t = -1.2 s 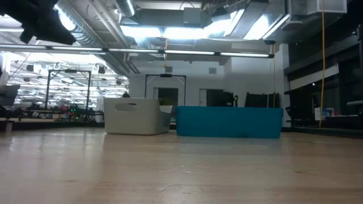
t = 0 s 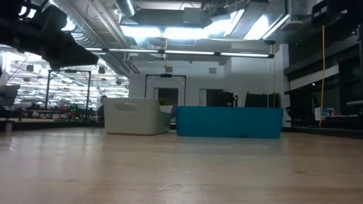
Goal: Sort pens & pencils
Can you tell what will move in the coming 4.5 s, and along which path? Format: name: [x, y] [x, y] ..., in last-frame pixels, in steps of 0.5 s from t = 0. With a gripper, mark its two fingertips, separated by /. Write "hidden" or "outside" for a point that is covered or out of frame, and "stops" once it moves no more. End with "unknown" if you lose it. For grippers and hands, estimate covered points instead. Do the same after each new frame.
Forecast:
robot's left gripper: [99, 64]/[99, 61] [97, 81]/[99, 80] [101, 81]/[102, 79] [104, 75]/[104, 73] stops
robot's right gripper: outside outside/[301, 4] [297, 19]/[290, 25] [300, 23]/[291, 29] [298, 30]/[290, 36] stops

